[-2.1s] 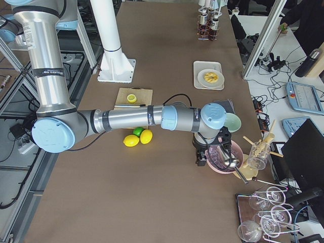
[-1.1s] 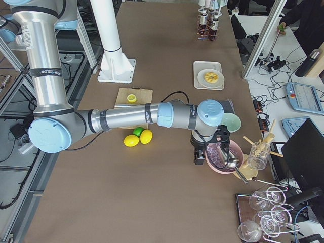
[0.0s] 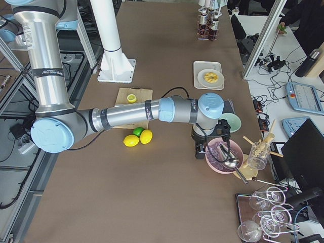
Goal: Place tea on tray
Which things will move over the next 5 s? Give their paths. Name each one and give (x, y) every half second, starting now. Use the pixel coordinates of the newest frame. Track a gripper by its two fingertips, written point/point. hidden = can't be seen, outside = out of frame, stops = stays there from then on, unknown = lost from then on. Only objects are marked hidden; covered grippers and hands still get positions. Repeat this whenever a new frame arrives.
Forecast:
green-handled grabber stick: (273, 45) (273, 44) (272, 43) (272, 43) (271, 43) (271, 43) (272, 43) (272, 42) (278, 34) (284, 22) (289, 12)
robot's left gripper: outside outside outside outside outside outside/(194, 1) (197, 3)/(196, 7) (198, 7)/(197, 11) (202, 7)/(201, 11) stops
robot's right gripper: (195, 138)/(197, 156) (195, 138)/(197, 156) (194, 138)/(196, 156) (192, 137)/(194, 156) (191, 139)/(193, 157) (189, 141)/(190, 160) stops

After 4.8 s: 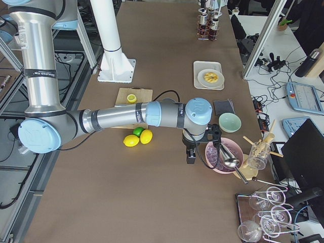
dark tea bottle with white cap: (204, 23) (204, 23) (204, 23) (204, 23) (204, 21) (204, 17) (204, 12) (204, 7) (202, 7) (194, 20) (186, 34)
green-handled grabber stick: (289, 12) (290, 11) (287, 17) (281, 31) (276, 42) stops
robot's left gripper: (204, 9)/(202, 13) (203, 9)/(202, 13) (204, 9)/(203, 14) (204, 11)/(203, 14) (204, 13)/(203, 15) (205, 11)/(205, 13) (206, 2)/(205, 4) outside outside (194, 8)/(195, 9) (188, 21)/(188, 23)
robot's right gripper: (188, 142)/(189, 160) (188, 142)/(189, 160) (187, 142)/(188, 161) (187, 143)/(187, 161) (186, 142)/(187, 160) (184, 142)/(185, 161) (182, 144)/(182, 163) (179, 146)/(179, 165) stops

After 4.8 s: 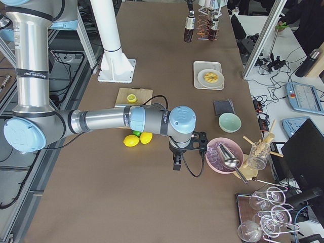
dark tea bottle with white cap: (189, 28) (181, 44) (175, 51) (170, 56) (166, 61) (166, 63) stops
robot's left gripper: (190, 16)/(190, 18) (183, 31)/(183, 33) (172, 42)/(172, 45) (165, 47)/(165, 50) (165, 51)/(165, 53) (166, 53)/(166, 55) (166, 52)/(166, 56) (165, 47)/(164, 54) (171, 40)/(170, 46) (186, 28)/(185, 34) (196, 14)/(194, 19)

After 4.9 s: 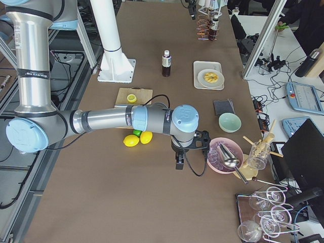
dark tea bottle with white cap: (167, 64) (167, 64) (167, 64) (167, 64) (167, 64) (167, 64) (167, 64) (167, 64) (168, 63) (171, 61) (174, 59)
robot's left gripper: (195, 16)/(194, 21) (197, 1)/(194, 6) outside outside outside stops
robot's right gripper: (179, 146)/(179, 165) (184, 136)/(185, 154) (188, 100)/(189, 114) (179, 72)/(180, 84) (172, 54)/(171, 64) (166, 46)/(164, 55) (166, 47)/(164, 55) (166, 49)/(165, 55) (167, 52)/(165, 57) (167, 53)/(166, 55) (176, 47)/(175, 50)

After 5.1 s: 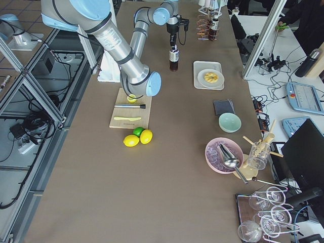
dark tea bottle with white cap: (174, 59) (188, 56) (203, 54) (208, 54) (206, 55) stops
robot's right gripper: (178, 46)/(177, 49) (197, 39)/(197, 42) (209, 40)/(209, 42) (210, 44)/(209, 47) (207, 45)/(207, 47) (207, 45)/(206, 48) (207, 43)/(207, 48) (203, 36)/(202, 43) (199, 41)/(197, 47) (196, 76)/(198, 84) (197, 106)/(199, 117)

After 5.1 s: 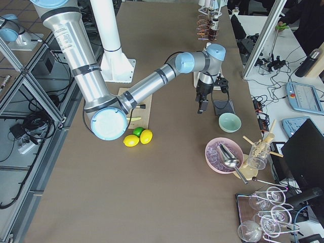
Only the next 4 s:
robot's right gripper: (197, 110)/(199, 122) (190, 135)/(192, 150) (186, 156)/(187, 173) (184, 170)/(185, 188) (190, 167)/(192, 186) (194, 163)/(195, 181) stops

